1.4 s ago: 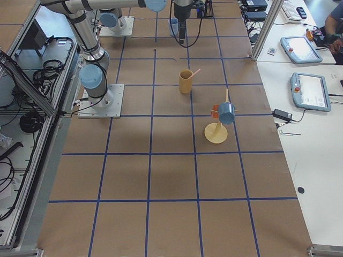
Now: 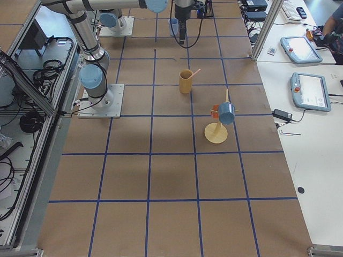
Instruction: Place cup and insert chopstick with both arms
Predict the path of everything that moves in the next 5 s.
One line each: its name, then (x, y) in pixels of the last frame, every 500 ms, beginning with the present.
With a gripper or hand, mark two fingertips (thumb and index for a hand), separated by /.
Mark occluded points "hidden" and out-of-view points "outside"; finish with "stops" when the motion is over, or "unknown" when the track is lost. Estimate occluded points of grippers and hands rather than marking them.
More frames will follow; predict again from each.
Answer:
right gripper: (182, 44)/(182, 41) (182, 47)/(182, 43) (183, 49)/(183, 45) (187, 58)/(187, 54) (194, 71)/(193, 68) (195, 73)/(194, 69) (196, 75)/(196, 71) (197, 75)/(196, 72) (197, 75)/(196, 72) (197, 74)/(197, 72) (200, 70)/(199, 68)
left gripper: outside outside outside outside outside outside outside (174, 20)/(175, 20) (176, 26)/(177, 26) (178, 32)/(179, 32) (180, 41)/(181, 39)

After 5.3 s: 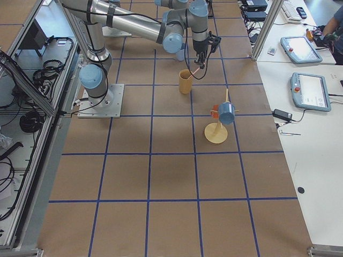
pink chopstick: (192, 74) (196, 62) (198, 50) (197, 38) (194, 34) (191, 36) (188, 38) (188, 40) (190, 43) (191, 45) (191, 46)
right gripper: (201, 67)/(200, 66) (204, 53)/(204, 51) (205, 39)/(205, 37) (202, 27)/(202, 25) (199, 23)/(199, 22) (196, 25)/(196, 24) (193, 27)/(193, 26) (191, 31)/(191, 29) (190, 36)/(190, 33) (188, 40)/(188, 37) (184, 43)/(184, 39)
left gripper: (181, 46)/(182, 43) (182, 40)/(182, 37) (182, 35)/(182, 33) outside outside outside outside outside outside outside outside
human hand: (324, 36)/(323, 39) (324, 36)/(323, 39) (324, 36)/(323, 39) (325, 36)/(323, 39) (327, 35)/(326, 38) (331, 33)/(331, 36) (335, 31)/(337, 33) (336, 31)/(338, 33) (335, 31)/(338, 34) (335, 32)/(337, 34) (324, 33)/(324, 35)

